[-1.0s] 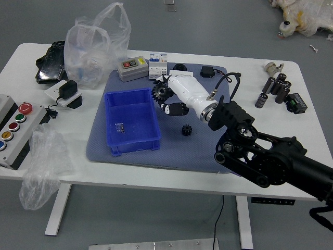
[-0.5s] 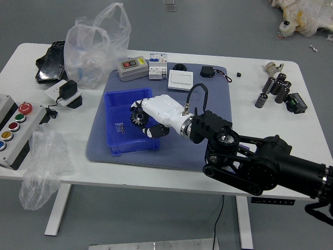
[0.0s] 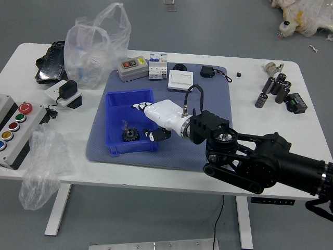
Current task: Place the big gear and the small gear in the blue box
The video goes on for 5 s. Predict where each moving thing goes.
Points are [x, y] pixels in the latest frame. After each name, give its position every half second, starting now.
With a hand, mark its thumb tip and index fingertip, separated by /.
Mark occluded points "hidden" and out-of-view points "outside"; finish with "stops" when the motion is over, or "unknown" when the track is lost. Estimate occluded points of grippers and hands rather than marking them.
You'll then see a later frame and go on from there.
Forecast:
small black gear: hidden [187, 130] [187, 130] [187, 130] [187, 130] [187, 130] [187, 130] [187, 131] [186, 131] [186, 125] [147, 114]
white and black robot hand: [144, 130]/[132, 106] [174, 106]/[169, 81] [184, 128]/[178, 104] [181, 131]/[176, 109] [185, 134]/[181, 114] [185, 130]/[182, 112] [186, 131]/[183, 109] [187, 140]/[183, 114] [185, 136]/[181, 125] [184, 129]/[181, 119] [145, 118]/[141, 108]

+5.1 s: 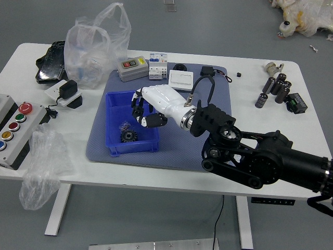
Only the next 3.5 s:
small black gear: [138, 111] [126, 128] [126, 134] stops
white and black robot hand: [136, 116]/[132, 106] [126, 129]/[118, 110] [135, 116]/[126, 84] [175, 86]/[181, 56] [228, 76]/[247, 51] [265, 81]/[290, 58] [279, 92]/[304, 63] [287, 91]/[311, 66]

